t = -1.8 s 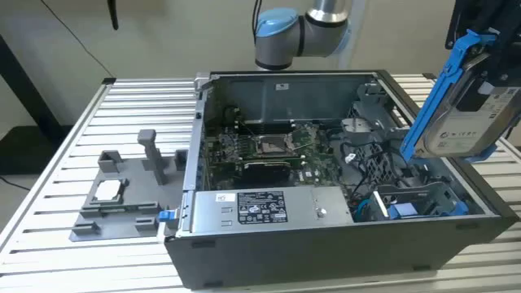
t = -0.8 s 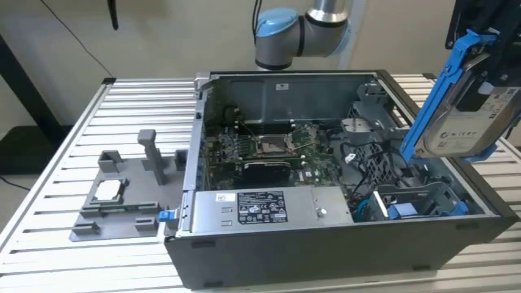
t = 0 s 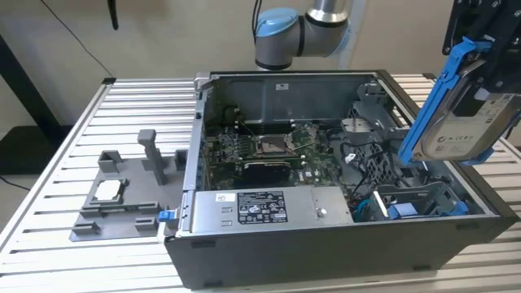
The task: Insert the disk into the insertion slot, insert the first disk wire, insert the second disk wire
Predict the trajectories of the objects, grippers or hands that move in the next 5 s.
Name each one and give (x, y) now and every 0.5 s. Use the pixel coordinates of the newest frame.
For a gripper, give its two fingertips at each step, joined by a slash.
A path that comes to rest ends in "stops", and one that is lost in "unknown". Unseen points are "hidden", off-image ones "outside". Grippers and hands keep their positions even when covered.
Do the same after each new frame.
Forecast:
hard disk in blue caddy: (474, 107) (469, 114) (465, 121) (460, 128) (456, 134) (452, 141) (448, 148) (443, 155) (439, 160) (435, 165) (432, 170)
gripper: (448, 102)/(460, 113) (443, 108)/(455, 120) (437, 114)/(448, 126) (433, 120)/(444, 132) (431, 128)/(442, 140) (429, 135)/(440, 148) (427, 141)/(437, 154) (423, 146)/(433, 159) (420, 151)/(430, 164) (417, 156)/(426, 169) (414, 161)/(423, 173)

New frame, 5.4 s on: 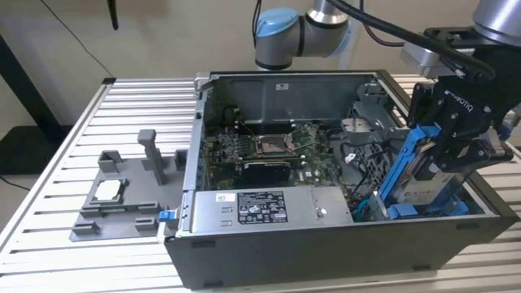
hard disk in blue caddy: (429, 173) (422, 185) (414, 197) (407, 209) (404, 214) stops
gripper: (412, 164)/(420, 177) (410, 166)/(419, 179) (414, 155)/(426, 173) (420, 151)/(433, 168) (425, 146)/(438, 162) (427, 139)/(439, 155) (426, 135)/(438, 150) (426, 136)/(439, 150) (426, 139)/(435, 149) (431, 144)/(435, 149) (433, 149)/(437, 154)

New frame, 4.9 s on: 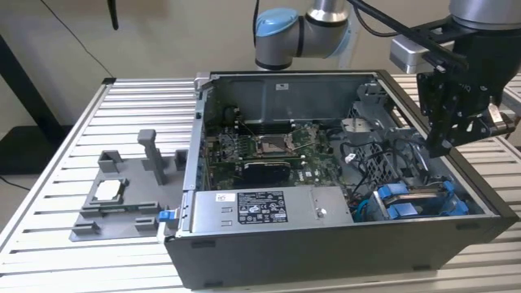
gripper: (433, 148)/(438, 153) (429, 151)/(434, 156) (429, 152)/(433, 156) (427, 152)/(431, 157) (426, 154)/(430, 159) (429, 159)/(433, 164) (431, 164)/(435, 169) (433, 168)/(437, 174) (433, 168)/(437, 174) (431, 169)/(435, 174) (429, 170)/(433, 175)

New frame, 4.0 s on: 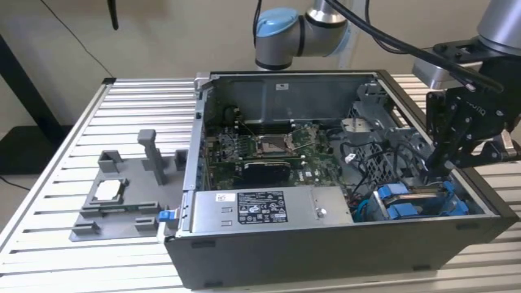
gripper: (433, 168)/(437, 174) (431, 169)/(435, 174) (429, 170)/(433, 175) (428, 171)/(432, 176) (428, 172)/(432, 177) (431, 172)/(435, 177) (431, 175)/(435, 180) (431, 178)/(435, 183) stops

